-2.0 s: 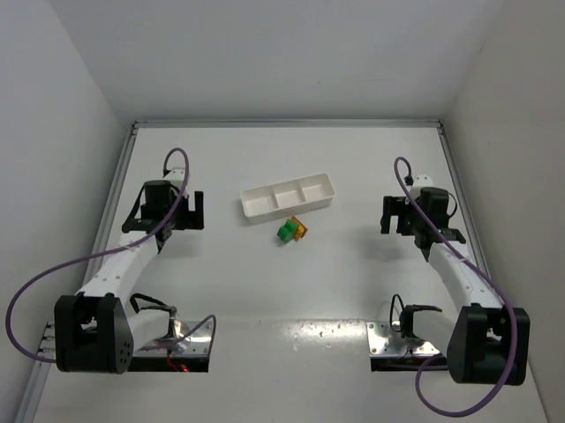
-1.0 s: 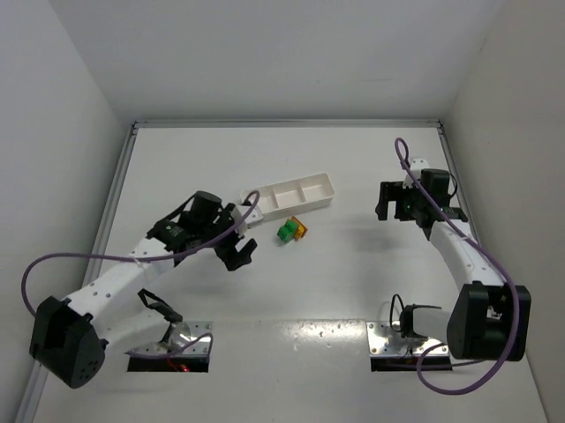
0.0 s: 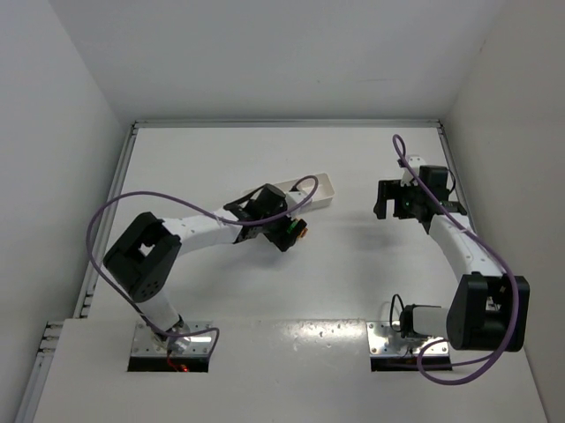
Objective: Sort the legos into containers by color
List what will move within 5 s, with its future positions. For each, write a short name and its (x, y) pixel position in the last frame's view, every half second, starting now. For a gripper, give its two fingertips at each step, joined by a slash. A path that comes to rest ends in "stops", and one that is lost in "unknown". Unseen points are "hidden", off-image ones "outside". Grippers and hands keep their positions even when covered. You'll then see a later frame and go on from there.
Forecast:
yellow lego brick: (298, 229) (299, 231) (286, 225) (281, 221) (283, 220) (281, 217) (286, 218) (302, 218) (312, 222) (319, 224) (320, 224)
brown lego plate: (300, 226) (303, 229) (292, 224) (287, 220) (289, 218) (287, 215) (293, 214) (308, 215) (319, 219) (326, 220) (328, 220)
green lego brick: (290, 232) hidden (275, 230) (274, 228) (276, 227) (275, 225) (271, 228) (269, 239) (265, 262) (257, 265) (249, 269)
green lego brick: (290, 226) hidden (272, 220) (270, 220) (273, 219) (271, 218) (268, 220) (266, 230) (270, 253) (266, 258) hidden
brown lego plate: hidden hidden (279, 224) (277, 222) (280, 221) (278, 219) (274, 223) (273, 234) (271, 260) (264, 264) (256, 270)
robot's left gripper: (279, 226)/(294, 243) (286, 229)/(292, 236) (269, 215)/(274, 225) (267, 223)/(272, 233) (270, 221)/(275, 232) (269, 218)/(274, 228) (263, 220)/(269, 230) (262, 230)/(266, 240) (264, 255)/(267, 263) (256, 255)/(260, 262) (253, 264)/(260, 277)
robot's right gripper: (375, 209)/(405, 206) (375, 210)/(403, 208) (337, 203)/(352, 204) (303, 201)/(309, 202) (292, 208)/(296, 209) (286, 211)/(287, 211) (290, 210)/(291, 210) (304, 210)/(304, 210) (317, 218)/(317, 218) (325, 218)/(325, 217) (325, 218)/(326, 218)

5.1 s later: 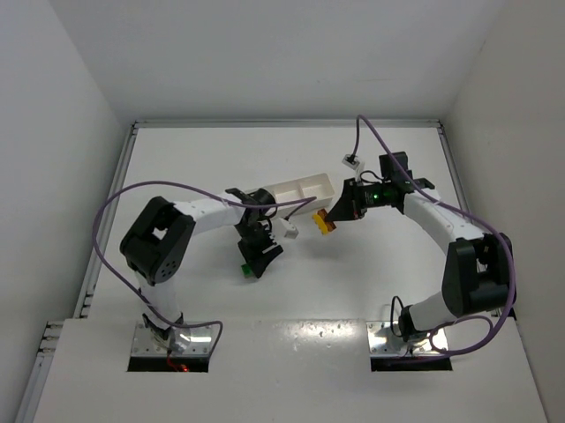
yellow lego brick: (320, 224) (315, 212) (305, 195) (295, 199) (287, 199) (287, 201) (283, 217) (286, 211) (290, 206) (289, 210) (279, 220)
brown lego plate: (328, 220) (322, 209) (312, 192) (301, 196) (292, 196) (292, 198) (288, 213) (290, 207) (295, 201) (296, 201) (315, 186)
robot's left gripper: (254, 264)/(260, 277) (257, 224)/(266, 243) (269, 205)/(271, 208) (282, 192)/(281, 197) (285, 193)/(284, 198) (288, 197)/(286, 199) (283, 214)/(282, 215) (285, 202)/(284, 204) (291, 202)/(290, 204) (289, 205)/(288, 207) (278, 217)/(279, 219)
robot's right gripper: (325, 218)/(326, 218) (323, 213)/(323, 213) (311, 190)/(311, 190) (300, 193)/(301, 193) (291, 193)/(291, 193) (292, 193)/(292, 193) (307, 180)/(307, 180) (294, 198)/(298, 197) (292, 199)/(294, 199) (294, 199)/(294, 199) (314, 184)/(315, 184)

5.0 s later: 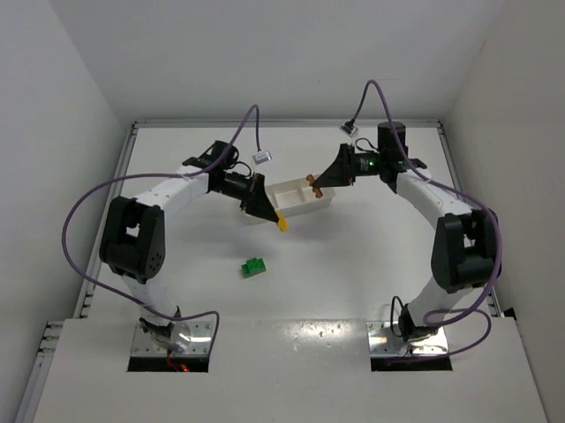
yellow lego brick: (280, 220) (264, 195) (255, 205) stops
brown lego plate: (314, 186) (326, 175) (324, 167) (310, 174) (292, 192) (289, 198) stops
small green lego brick: (252, 263) (252, 263) (252, 263) (252, 263) (252, 263) (252, 263) (252, 263) (252, 263) hidden hidden (265, 222)
green lego brick: (248, 270) (248, 270) (248, 270) (248, 270) (248, 270) (248, 270) (248, 270) (248, 270) (249, 269) (257, 258) (268, 232)
green lego brick: (260, 265) (260, 265) (260, 265) (260, 265) (260, 265) (260, 265) (260, 265) (260, 265) (260, 265) (267, 252) (276, 222)
brown lego plate: (255, 271) (255, 271) (255, 271) (255, 271) (255, 271) (255, 271) (255, 271) (255, 271) (256, 271) (263, 259) (276, 231)
robot's left gripper: (278, 217)/(279, 219) (258, 187)/(265, 191) (250, 199)/(260, 203) (249, 188)/(265, 194) (231, 175)/(257, 184) (233, 180)/(257, 194) (241, 220)/(251, 238) (251, 247)/(258, 267) (247, 258)/(253, 272) (255, 242)/(258, 250) (267, 225)/(267, 227)
robot's right gripper: (314, 184)/(315, 184) (326, 174)/(330, 173) (322, 166)/(326, 165) (308, 173)/(312, 172) (291, 191)/(295, 190) (282, 189)/(294, 186) (290, 185)/(304, 180) (327, 181)/(344, 177) (337, 181)/(353, 179) (325, 192)/(337, 188) (301, 210)/(304, 203)

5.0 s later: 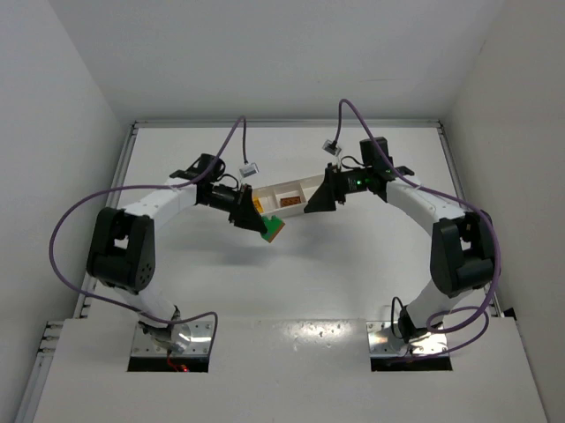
small green lego brick: (265, 223) (263, 217) (261, 217) (261, 217) (249, 206) (243, 203) (287, 184) (312, 177) (321, 193) stops
green lego brick: (268, 233) (266, 228) (263, 227) (264, 227) (267, 228) (287, 210) (330, 180) (353, 176) (357, 177) (346, 190) (333, 201)
green lego brick: (276, 223) (274, 217) (270, 216) (270, 216) (276, 218) (297, 203) (340, 176) (365, 173) (368, 174) (357, 187) (344, 195)
brown lego plate: (276, 232) (274, 226) (271, 225) (272, 226) (275, 228) (295, 210) (336, 184) (359, 181) (363, 181) (352, 194) (340, 203)
robot's left gripper: (266, 227)/(267, 230) (265, 221)/(264, 222) (263, 221)/(262, 223) (263, 221)/(262, 222) (253, 211)/(251, 212) (245, 206)/(245, 211) (285, 182)/(290, 188) (310, 176)/(316, 181) (315, 184)/(325, 193) (324, 180)/(329, 187) (331, 186)/(330, 192)
robot's right gripper: (304, 209)/(307, 203) (288, 220)/(289, 213) (278, 217)/(279, 213) (271, 221)/(270, 219) (276, 225)/(275, 222) (297, 209)/(298, 206) (334, 180)/(339, 179) (362, 179)/(368, 179) (365, 179)/(371, 179) (353, 193)/(357, 191) (341, 202)/(344, 200)

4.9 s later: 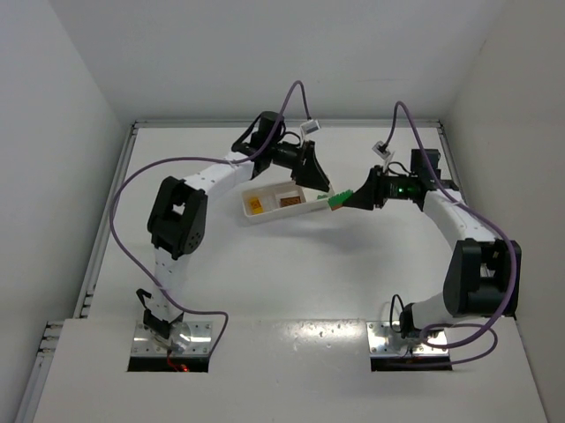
small green lego brick: (322, 197) (322, 197) hidden hidden (322, 197) (322, 197) (322, 197) (322, 197) hidden (310, 193) hidden
green lego brick: (335, 201) (327, 201) (325, 199) (324, 198) hidden hidden hidden hidden hidden (321, 186) (321, 186)
green lego brick: (346, 196) (339, 194) (337, 192) (337, 194) (337, 205) (336, 210) (336, 209) (336, 209) (336, 209) (336, 209) (332, 203)
brown lego plate: (342, 204) (334, 203) (331, 202) (331, 203) (333, 217) (334, 223) (334, 222) (334, 222) (334, 222) (334, 222) (329, 217)
robot's left gripper: (330, 184)/(330, 189) (332, 189)/(331, 194) (336, 198)/(334, 201) (334, 198)/(333, 200) (326, 175)/(324, 177) (295, 186)/(300, 190) (292, 183)/(298, 187) (310, 187)/(316, 192) (315, 182)/(328, 192) (309, 189)/(318, 195) (318, 188)/(317, 195)
robot's right gripper: (343, 202)/(346, 200) (336, 201)/(338, 199) (333, 199)/(335, 196) (334, 204)/(335, 200) (334, 221)/(336, 217) (335, 223)/(337, 219) (334, 221)/(336, 216) (334, 221)/(337, 216) (334, 221)/(337, 217) (334, 221)/(337, 217) (331, 216)/(333, 212)

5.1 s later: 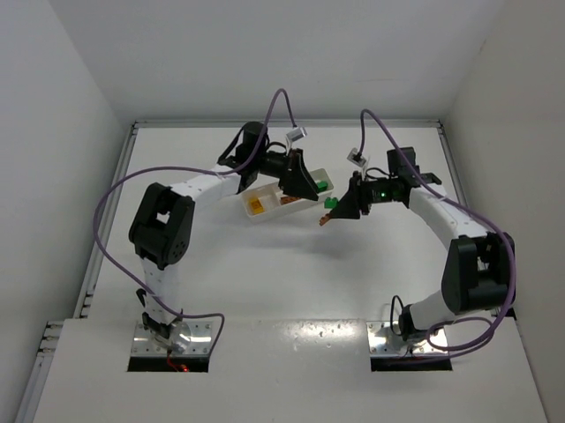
green lego brick: (331, 203) (324, 203) (322, 200) (322, 197) (322, 183) (324, 166) (312, 177) (308, 183) (306, 182) hidden hidden
brown lego plate: (328, 216) (322, 216) (320, 214) (320, 211) (321, 214) (326, 217) (332, 208) (333, 203) (316, 183) (293, 185) (288, 191)
robot's left gripper: (319, 190)/(318, 197) (322, 192)/(320, 197) (325, 193)/(322, 199) (325, 195)/(323, 198) (327, 178)/(326, 180) (326, 157)/(329, 161) (310, 173)/(316, 177) (305, 176)/(318, 185) (281, 145)/(300, 152) (220, 141)/(243, 143) (212, 149)/(236, 151)
robot's right gripper: (330, 215)/(332, 210) (321, 215)/(323, 210) (321, 211)/(322, 206) (320, 210)/(322, 206) (323, 209)/(324, 204) (327, 215)/(329, 211) (334, 206)/(337, 203) (334, 201)/(338, 198) (324, 181)/(328, 178) (291, 183)/(295, 180) (287, 185)/(295, 181)

